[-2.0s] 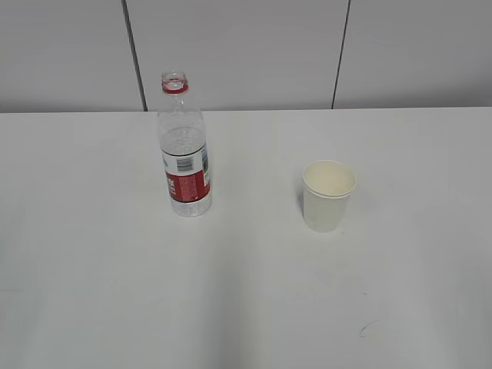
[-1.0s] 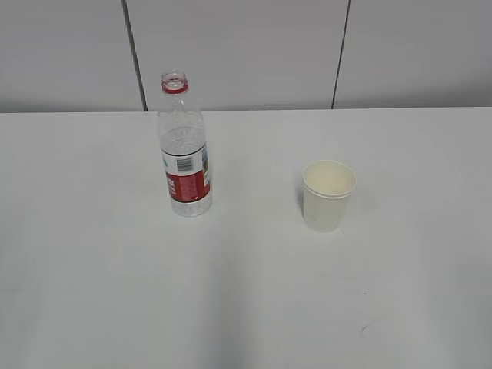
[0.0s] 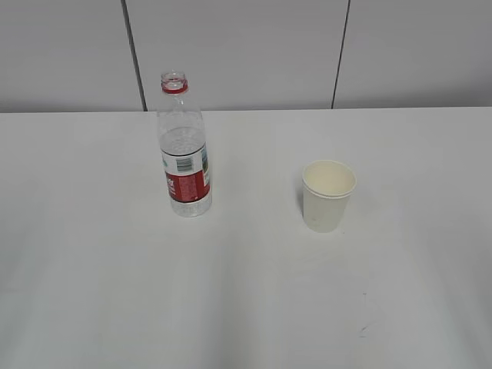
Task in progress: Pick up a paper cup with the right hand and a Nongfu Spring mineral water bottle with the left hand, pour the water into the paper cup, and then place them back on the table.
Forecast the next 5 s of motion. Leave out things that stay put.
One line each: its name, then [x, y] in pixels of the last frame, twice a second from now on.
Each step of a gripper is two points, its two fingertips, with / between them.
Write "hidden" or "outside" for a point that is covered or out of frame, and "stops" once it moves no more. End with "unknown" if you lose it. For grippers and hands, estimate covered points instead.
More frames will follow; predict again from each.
white paper cup: [327, 196] [327, 196] [327, 196] [327, 196] [327, 196] [327, 196] [327, 196] [327, 196] [326, 196] [321, 195] [317, 195]
robot's left gripper: outside outside outside outside outside outside/[6, 131] [21, 149]/[61, 156] [47, 162]/[83, 170] [57, 170]/[92, 178] [64, 174]/[98, 183] [65, 174]/[99, 183]
robot's right gripper: outside outside outside outside outside [453, 136]/outside [404, 181]/[444, 163] [369, 216]/[401, 199] [343, 221]/[369, 201] [328, 220]/[353, 198] [306, 209]/[328, 184]

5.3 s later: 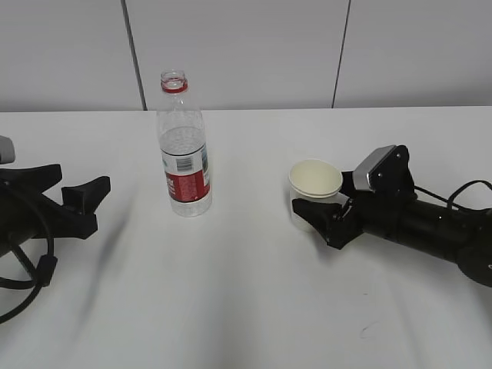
clear water bottle with red label: [184, 148] [184, 148] [184, 148] [184, 148] [184, 147] [184, 147] [182, 145] [181, 144] [180, 138] [178, 129] [181, 121]
white paper cup: [314, 194] [316, 194] [316, 191] [315, 189] [315, 189] [315, 189] [315, 189] [313, 183] [309, 181] [303, 185] [277, 175]
robot's left gripper: [65, 174]/[100, 183] [67, 175]/[100, 183] [76, 169]/[109, 179] [118, 173]/[150, 187] [161, 160]/[188, 176] [173, 157]/[199, 171] [180, 161]/[202, 173] [184, 163]/[197, 171] [174, 144]/[188, 156] [169, 135]/[182, 149] [171, 127]/[183, 143]
robot's right gripper: [297, 203]/[321, 181] [299, 211]/[322, 190] [300, 207]/[320, 189] [300, 204]/[319, 186] [300, 204]/[319, 186] [300, 204]/[319, 186] [300, 204]/[319, 186] [298, 203]/[317, 185] [294, 196]/[312, 175] [288, 202]/[305, 181] [265, 192]/[281, 171]

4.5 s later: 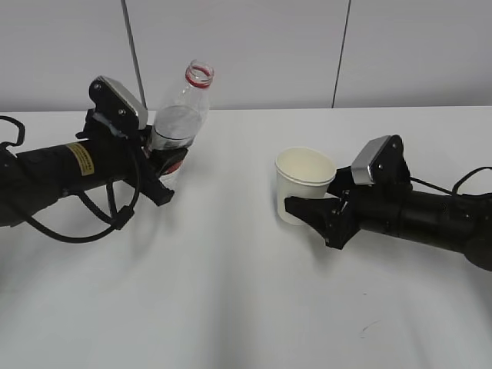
clear water bottle with red label: [178, 129] [181, 121] [183, 111] [184, 111] [185, 112] [187, 113] [186, 113] [186, 116] [187, 117] stops
white paper cup: [304, 185] [278, 175] [267, 171] [262, 170] [258, 170] [254, 170] [253, 183] [252, 188] [251, 193] stops
robot's left gripper: [169, 136]/[182, 150] [171, 127]/[183, 143] [170, 114]/[181, 131] [169, 110]/[178, 129] [170, 102]/[177, 121] [178, 101]/[182, 122] [174, 97]/[177, 118] [172, 96]/[174, 116] [171, 95]/[172, 115] [173, 91]/[172, 112] [174, 89]/[173, 109]
robot's right gripper: [289, 202]/[306, 181] [265, 193]/[282, 172] [257, 188]/[273, 167] [255, 182]/[272, 163] [250, 183]/[266, 164] [243, 185]/[258, 165] [245, 200]/[258, 178] [245, 204]/[257, 183] [245, 211]/[257, 190] stops

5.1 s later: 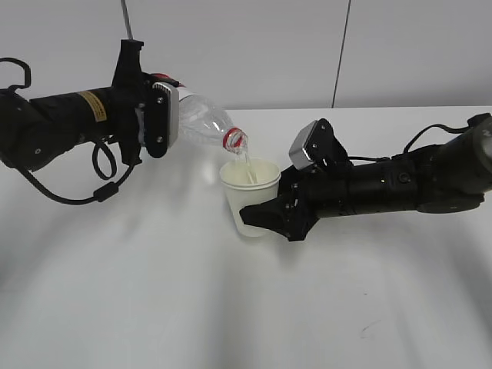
clear water bottle with red label: [191, 115] [191, 113] [192, 113] [192, 113] [192, 112] [191, 105] [189, 95] [180, 84] [171, 88] [165, 103] [168, 125]
white paper cup: [251, 197] [251, 198] [251, 198] [251, 198] [251, 198] [251, 193] [258, 162] [284, 128] [309, 121] [326, 137] [323, 160]
robot's left gripper: [175, 87]/[174, 107] [175, 85]/[175, 106] [175, 85]/[175, 105] [176, 84]/[175, 105] [176, 83]/[175, 103] [172, 79]/[173, 100] [170, 84]/[177, 104] [165, 87]/[179, 101] [161, 109]/[178, 119] [163, 131]/[180, 137] [169, 145]/[185, 151]
robot's right gripper: [245, 214]/[256, 192] [245, 215]/[256, 193] [245, 215]/[256, 193] [245, 215]/[257, 193] [245, 212]/[256, 190] [246, 212]/[256, 188] [249, 178]/[264, 156] [265, 143]/[286, 127] [299, 132]/[322, 121] [308, 148]/[332, 136] [305, 170]/[329, 159]

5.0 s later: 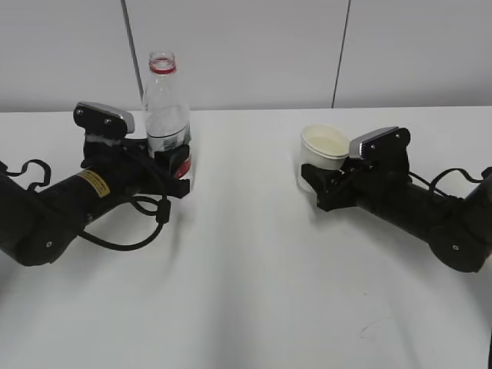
clear water bottle with red label: [168, 124] [173, 138] [175, 140] stops
white paper cup: [324, 159] [321, 169] stops
robot's left gripper: [169, 144]/[185, 150] [176, 157]/[191, 163] [173, 161]/[199, 172] [152, 179]/[179, 191] [81, 164]/[115, 172] [33, 154]/[70, 162] [27, 145]/[64, 153] [24, 157]/[58, 166] outside/[19, 173] outside outside
robot's right gripper: [305, 169]/[329, 158] [304, 180]/[327, 168] [299, 183]/[329, 167] [316, 204]/[348, 191] [359, 189]/[396, 184] [410, 166]/[449, 167] [413, 166]/[452, 167] [421, 163]/[462, 162] [443, 158]/[486, 153] [457, 161]/outside [476, 187]/outside

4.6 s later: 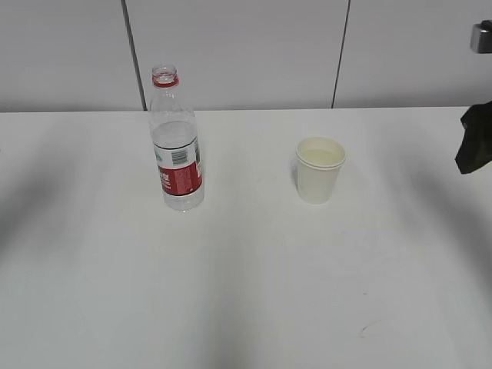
robot's right gripper: [464, 162]/outside [478, 202]/outside outside outside outside outside outside stops

